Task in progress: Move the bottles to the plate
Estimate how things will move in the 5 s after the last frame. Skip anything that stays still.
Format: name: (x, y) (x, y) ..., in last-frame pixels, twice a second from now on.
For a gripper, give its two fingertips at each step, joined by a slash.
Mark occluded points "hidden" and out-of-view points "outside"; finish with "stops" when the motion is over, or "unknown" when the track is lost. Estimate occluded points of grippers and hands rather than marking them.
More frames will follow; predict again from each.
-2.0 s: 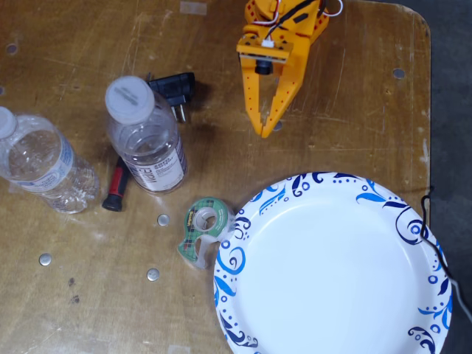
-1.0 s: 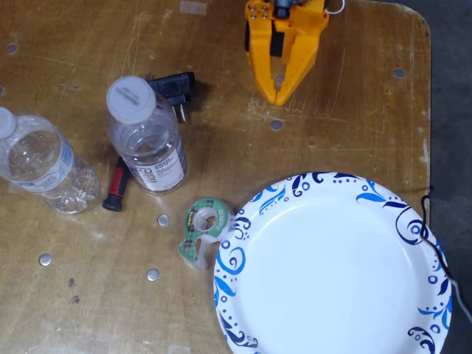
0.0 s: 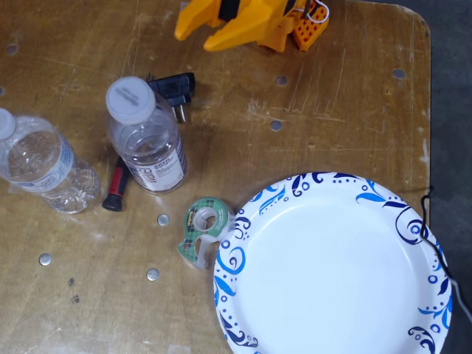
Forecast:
vitamin water bottle: (147, 137) (147, 137) (147, 137) (147, 137) (147, 137) (147, 137) (143, 133) (129, 121) (231, 163) (323, 215) (367, 235)
red and black screwdriver: (129, 143) (129, 143) (129, 143) (129, 143) (129, 143) (129, 143) (129, 143) (117, 142) stops
gripper: (204, 38)/(190, 36) (177, 84)/(139, 75) (118, 94)/(91, 77) (135, 104)/(96, 84) (139, 131)/(105, 109) (131, 131)/(109, 117) (119, 122)/(103, 111) (119, 65)/(93, 60) (249, 112)/(213, 116) (374, 215)/(336, 222) (441, 242)/(405, 250)

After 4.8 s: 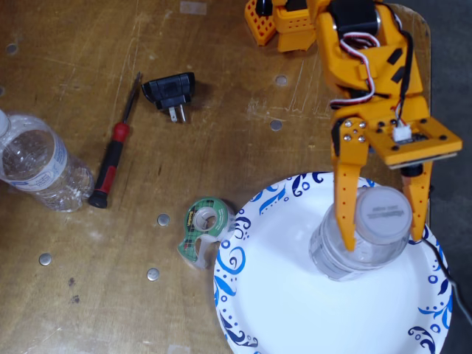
vitamin water bottle: (360, 235) (377, 236) (389, 240) (357, 245) (347, 237) (350, 237) (349, 232) (353, 231) stops
gripper: (414, 240)/(377, 247) (446, 249)/(411, 257) (444, 262)/(409, 269) (409, 253)/(375, 260) (397, 239)/(364, 246) (400, 239)/(366, 246) (397, 237)/(364, 243) (404, 235)/(358, 245) (417, 223)/(338, 246) (305, 107)/(214, 131) (91, 112)/(38, 84)

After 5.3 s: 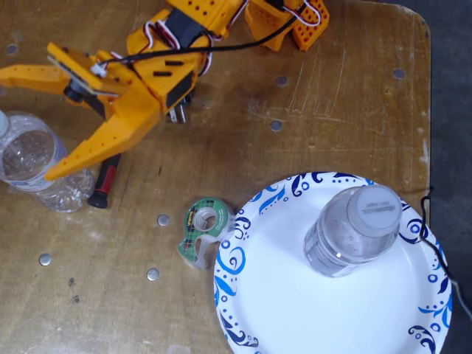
clear plastic water bottle: (39, 161) (39, 161) (42, 166) (78, 184) (138, 211) (197, 238) (283, 292) (288, 309) (284, 296) (280, 283) (280, 282)
gripper: (54, 164)/(6, 132) outside outside outside outside (158, 207)/(138, 205) (313, 311)/(292, 311) (318, 336)/(299, 335) (307, 302)/(289, 302) (294, 292)/(277, 292) (293, 289)/(277, 290)

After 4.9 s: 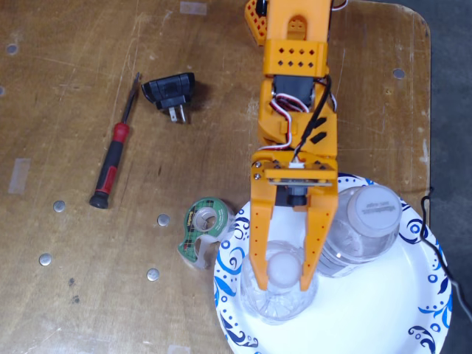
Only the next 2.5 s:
gripper: (293, 289)/(277, 290) (318, 290)/(262, 294) (351, 269)/(270, 285) (340, 156)/(272, 171) (300, 99)/(299, 99) (292, 132)/(291, 132)

